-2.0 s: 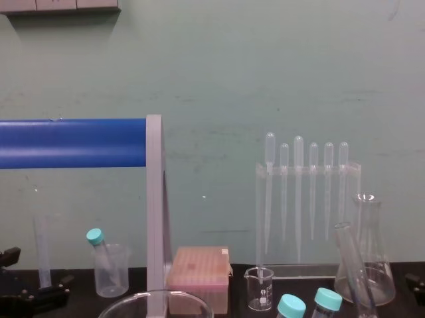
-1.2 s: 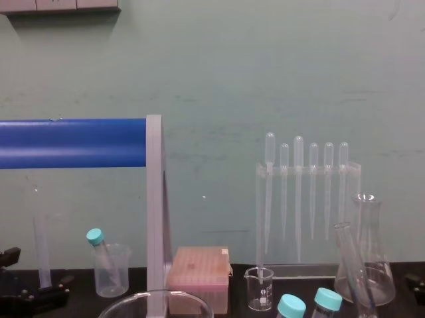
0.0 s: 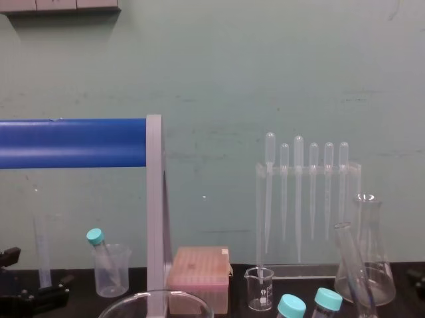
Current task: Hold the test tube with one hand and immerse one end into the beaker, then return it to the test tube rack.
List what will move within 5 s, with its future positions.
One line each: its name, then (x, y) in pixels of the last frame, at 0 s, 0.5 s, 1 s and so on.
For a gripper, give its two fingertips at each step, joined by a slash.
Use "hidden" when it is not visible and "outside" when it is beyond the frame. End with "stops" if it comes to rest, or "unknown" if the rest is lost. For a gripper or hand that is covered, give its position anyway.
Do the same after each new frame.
glass test tube: (361, 297) (361, 297) (361, 297) (361, 297) (361, 297) (361, 297) (361, 297) (361, 297) (362, 297) (363, 297) (365, 274)
right black gripper: (409, 278)/(424, 254) (408, 166)/(424, 159) (380, 142)/(406, 136) (352, 204)/(376, 187) (331, 247)/(355, 221) (319, 258)/(345, 233) (317, 258)/(343, 235) (316, 258)/(341, 236) (321, 254)/(337, 238) (325, 250)/(333, 240) (329, 218)/(337, 210)

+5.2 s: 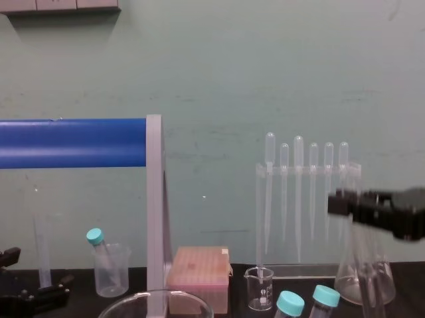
glass test tube: (366, 264) (370, 182) (348, 184) (342, 195) (342, 196) (342, 195) (340, 192) (292, 165) (230, 170) (182, 207) (153, 239)
right black gripper: (330, 205)/(338, 198) (346, 107)/(355, 106) (330, 112)/(338, 112) (323, 127)/(331, 127) (322, 129)/(331, 128) (322, 128)/(331, 127) (321, 126)/(329, 126) (276, 93)/(285, 94) (212, 93)/(222, 94) (154, 130)/(164, 129) (119, 163)/(128, 160)

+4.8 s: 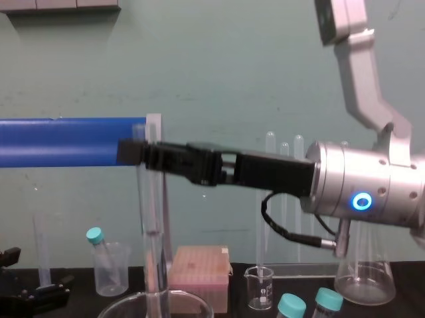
glass test tube: (153, 230) (153, 253) (153, 275) (153, 284) stops
right black gripper: (120, 152)/(129, 150) (118, 179)/(126, 176) (116, 207)/(124, 202) (115, 217)/(123, 212) stops

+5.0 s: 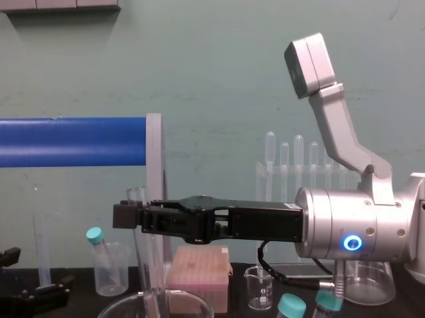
glass test tube: (153, 283) (153, 283) (153, 283) (153, 283) (153, 283) (153, 283) (153, 283) (153, 283) (153, 283) (153, 282) (169, 208)
right black gripper: (115, 217)/(123, 211) (115, 217)/(123, 211) (115, 217)/(123, 211) (115, 217)/(123, 211) (115, 217)/(123, 211) (115, 217)/(123, 211) (115, 217)/(123, 211) (115, 217)/(123, 211) (115, 217)/(123, 211) (115, 216)/(123, 211) (142, 128)/(151, 127)

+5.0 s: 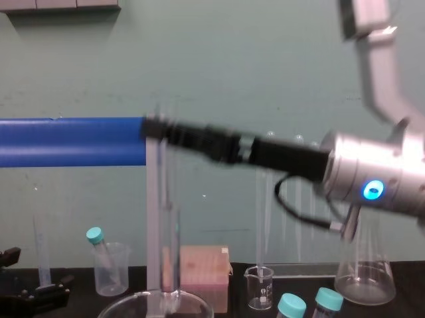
glass test tube: (169, 208) (257, 127) (364, 155) (384, 196) (381, 234) (378, 267) (374, 275) (369, 283) (366, 290) (364, 294) (363, 297)
right black gripper: (142, 128)/(151, 127) (241, 47)/(251, 50) (343, 76)/(352, 77) (359, 121)/(367, 121) (353, 163)/(360, 161) (347, 199)/(354, 197) (342, 212)/(349, 209) (338, 225)/(344, 221) (333, 236)/(340, 230) (330, 238)/(343, 229) (331, 240)/(350, 228)

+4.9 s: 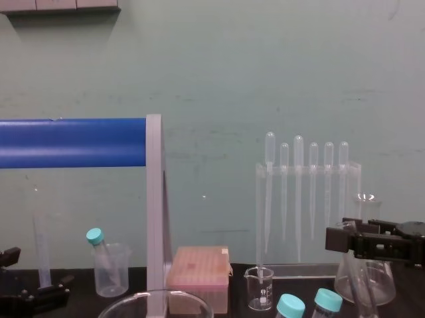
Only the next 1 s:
right black gripper: (328, 239)/(345, 227) (345, 245)/(370, 233) (362, 251)/(396, 239)

